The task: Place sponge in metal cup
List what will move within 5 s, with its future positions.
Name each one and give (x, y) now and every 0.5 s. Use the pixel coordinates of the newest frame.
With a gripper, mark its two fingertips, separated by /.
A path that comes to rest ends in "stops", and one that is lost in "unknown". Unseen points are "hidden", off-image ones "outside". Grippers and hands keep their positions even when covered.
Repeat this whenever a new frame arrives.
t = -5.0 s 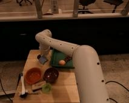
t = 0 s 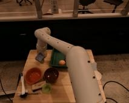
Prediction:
blue sponge: (40, 57) (40, 57) (41, 57) (41, 57) (41, 57) (41, 57) (42, 56) (42, 56) (43, 56) stops
robot's right gripper: (41, 57)/(40, 57) (42, 57)/(41, 56) (42, 57)/(41, 56) (42, 56)/(41, 56) (43, 56)/(42, 56) (43, 56)/(42, 56) (43, 56)/(42, 56) (44, 56)/(43, 56) (44, 56)/(43, 56) stops

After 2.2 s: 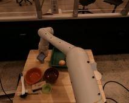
blue sponge: (41, 57) (42, 57) (42, 56) (43, 56) (43, 56) (43, 56) (43, 56) (41, 56) (40, 56) stops
robot's right gripper: (43, 56)/(42, 56) (43, 56)/(42, 56) (43, 56)/(42, 56) (44, 56)/(43, 56) (44, 56)/(43, 56) (44, 56)/(44, 56) (44, 56)/(44, 56) (43, 56)/(42, 56) (42, 57)/(39, 56) (45, 58)/(35, 55) (46, 58)/(34, 54)

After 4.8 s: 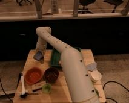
blue sponge: (38, 56) (41, 57) stops

